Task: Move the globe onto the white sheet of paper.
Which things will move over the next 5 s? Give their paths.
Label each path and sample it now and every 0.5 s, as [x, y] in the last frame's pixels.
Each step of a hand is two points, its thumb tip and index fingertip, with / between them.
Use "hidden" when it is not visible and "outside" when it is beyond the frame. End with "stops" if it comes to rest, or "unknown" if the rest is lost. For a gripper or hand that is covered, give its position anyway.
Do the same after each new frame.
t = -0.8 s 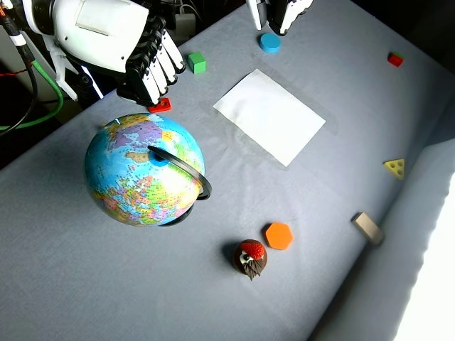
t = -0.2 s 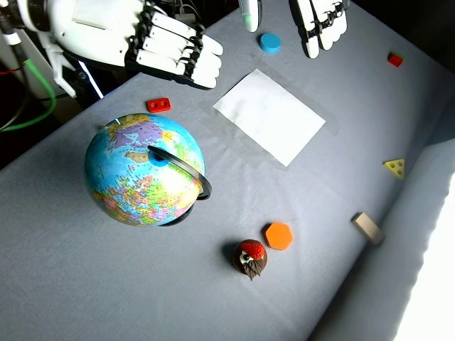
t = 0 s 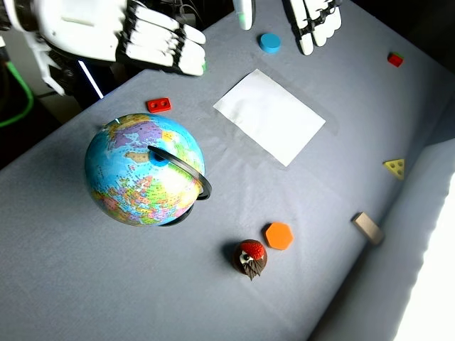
globe on black stand: [146, 170] [146, 170] [146, 170] [146, 170] [147, 170] [149, 169] [190, 152] [240, 131] [270, 115] [281, 105] [289, 83]
left robot hand: [148, 24]/[203, 39] [94, 53]/[149, 63] [47, 96]/[105, 104] [48, 150]/[105, 161] [71, 182]/[123, 195] [96, 189]/[147, 202] [141, 172]/[186, 184] [190, 150]/[229, 160] [223, 134]/[254, 144] [236, 124]/[264, 135] [247, 104]/[273, 116]
right robot hand: [246, 28]/[307, 53] [233, 39]/[291, 61] [216, 48]/[273, 68] [197, 51]/[253, 71] [186, 56]/[239, 74] [189, 62]/[239, 79] [190, 64]/[239, 81] [189, 66]/[238, 82] [188, 66]/[237, 83] stops

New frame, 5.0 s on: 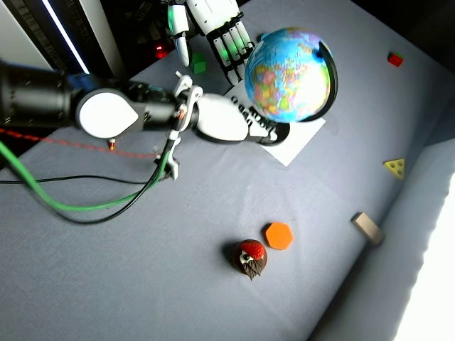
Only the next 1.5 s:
left robot hand: [247, 104]/[273, 116] [243, 101]/[272, 112] [194, 91]/[234, 112] [155, 84]/[203, 112]
right robot hand: [186, 65]/[235, 84] [185, 63]/[232, 82] [163, 58]/[215, 82] [145, 55]/[201, 82]

